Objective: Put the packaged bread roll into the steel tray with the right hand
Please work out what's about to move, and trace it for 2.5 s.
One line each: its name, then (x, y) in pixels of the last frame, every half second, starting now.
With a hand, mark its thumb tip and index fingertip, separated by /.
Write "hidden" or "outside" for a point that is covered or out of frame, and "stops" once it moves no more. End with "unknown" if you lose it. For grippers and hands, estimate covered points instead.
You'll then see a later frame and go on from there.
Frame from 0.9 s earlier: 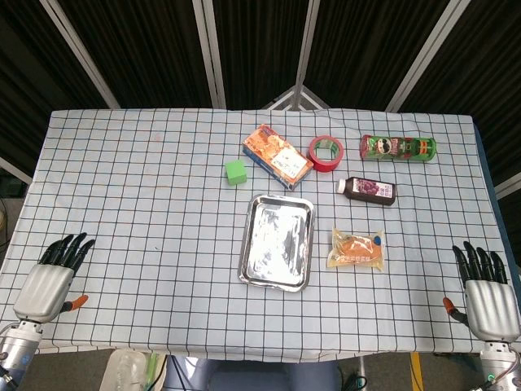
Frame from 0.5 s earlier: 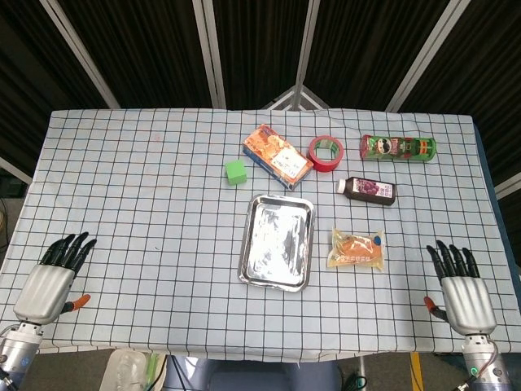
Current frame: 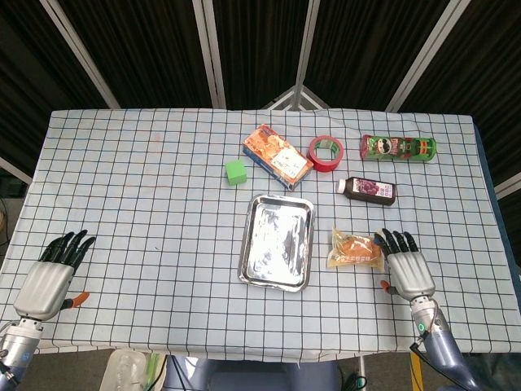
packaged bread roll: (356, 249) (356, 249) (343, 249) (316, 249) (273, 248) (271, 240)
right hand: (382, 281)/(375, 234) (369, 269)/(363, 222) (357, 266)/(350, 229) (329, 264)/(321, 230) (282, 266)/(274, 224) (284, 267)/(269, 209)

